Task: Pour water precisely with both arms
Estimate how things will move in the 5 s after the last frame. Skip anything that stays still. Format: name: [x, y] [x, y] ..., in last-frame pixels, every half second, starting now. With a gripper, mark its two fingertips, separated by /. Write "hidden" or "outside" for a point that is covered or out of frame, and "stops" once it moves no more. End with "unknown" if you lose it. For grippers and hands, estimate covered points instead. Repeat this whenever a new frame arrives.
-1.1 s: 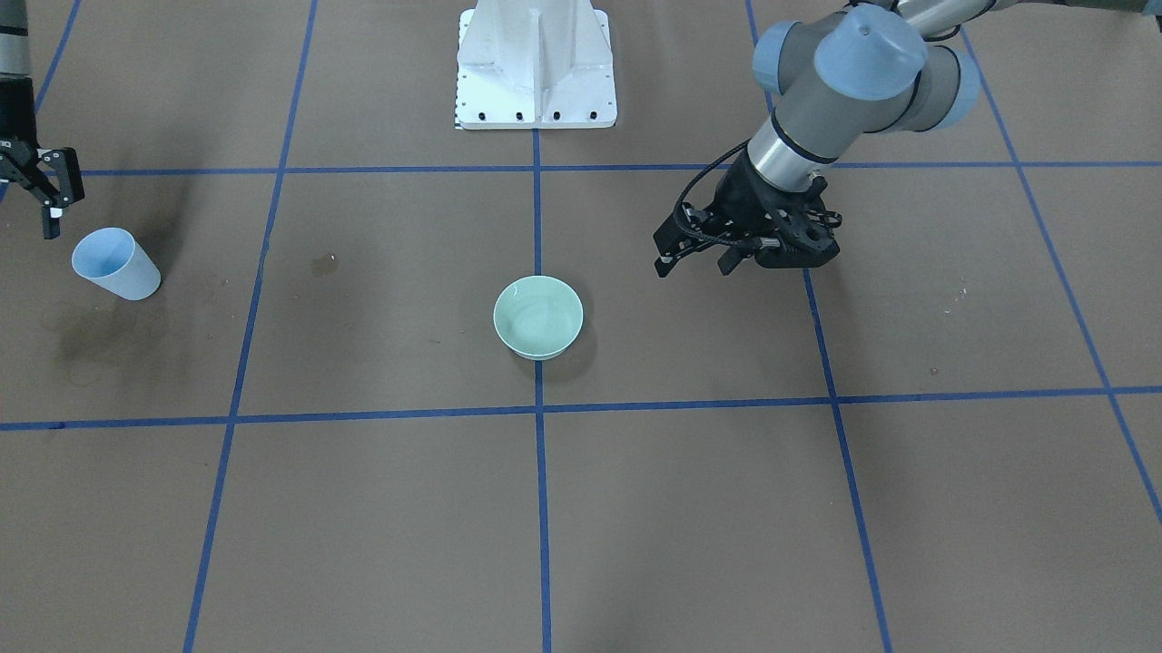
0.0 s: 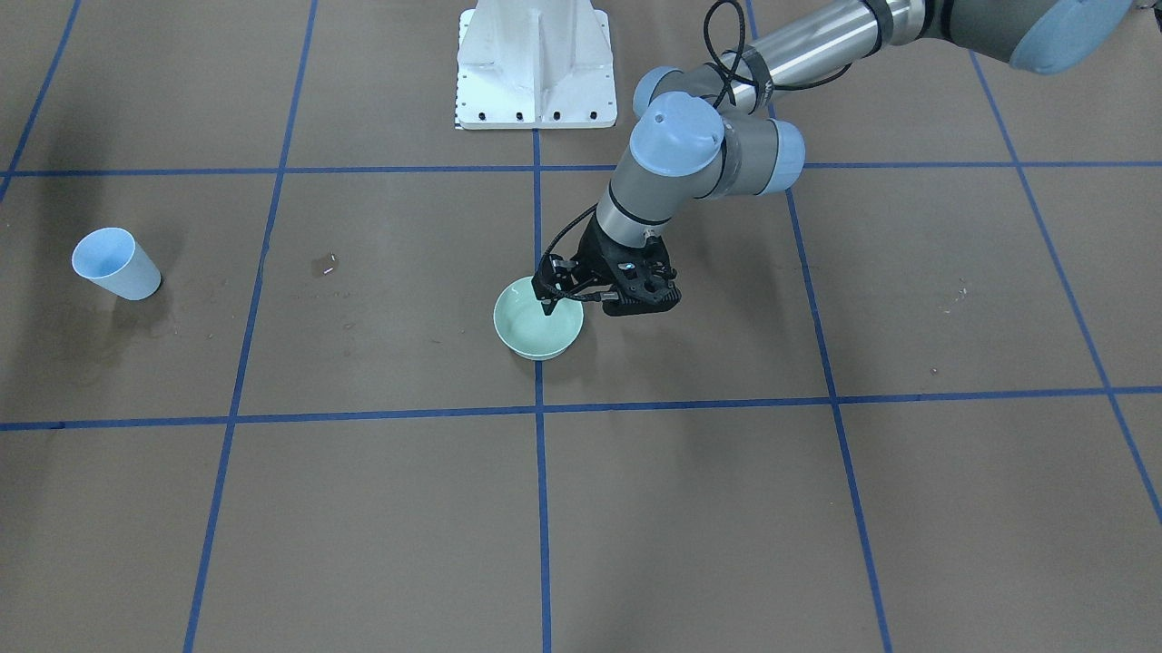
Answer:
pale green bowl: [537, 317] [537, 317] [537, 319] [537, 321] [640, 321] [775, 321] [887, 316] [949, 302] [971, 299] stops
robot's left gripper: [608, 303]/[550, 307] [601, 306]/[550, 310] [589, 312]/[562, 314] [576, 313]/[575, 314] [645, 324]/[644, 324] [807, 329]/[806, 329] [944, 316]/[942, 316] [1001, 299]/[1000, 299] [1006, 300]/[1005, 300] [1009, 305]/[1007, 305] [1030, 311]/[988, 305]

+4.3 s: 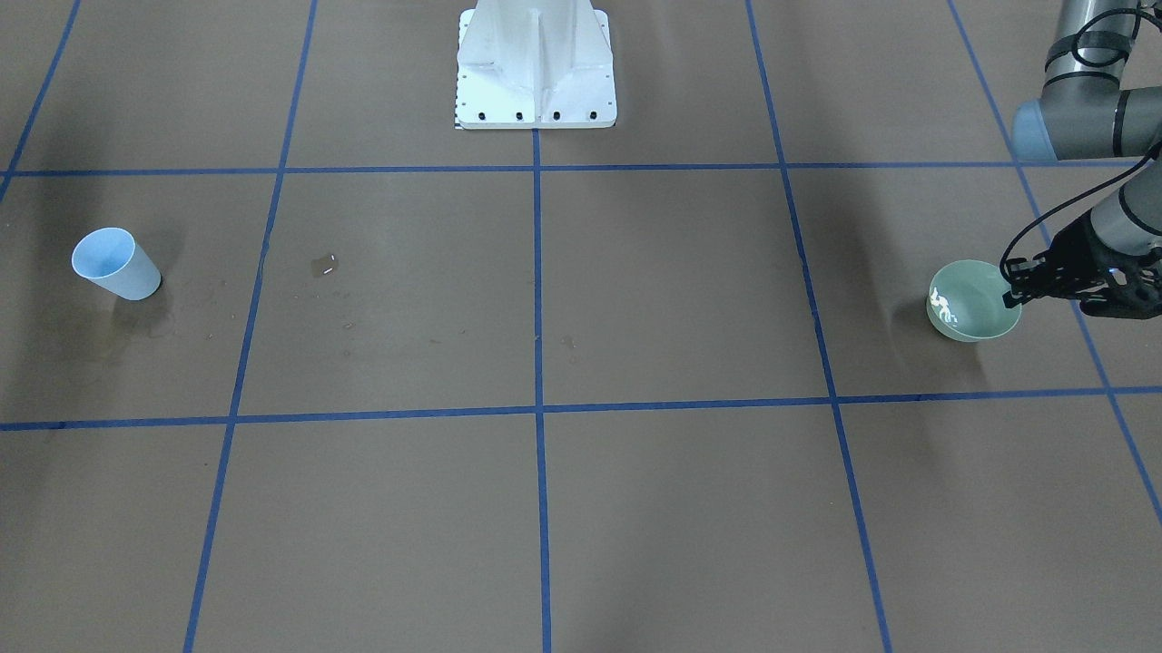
robot's left gripper: [1008, 302]/[1007, 302] [1023, 310]/[994, 306] [1050, 309]/[991, 301] [1121, 297]/[1050, 287] outside outside outside outside outside outside outside

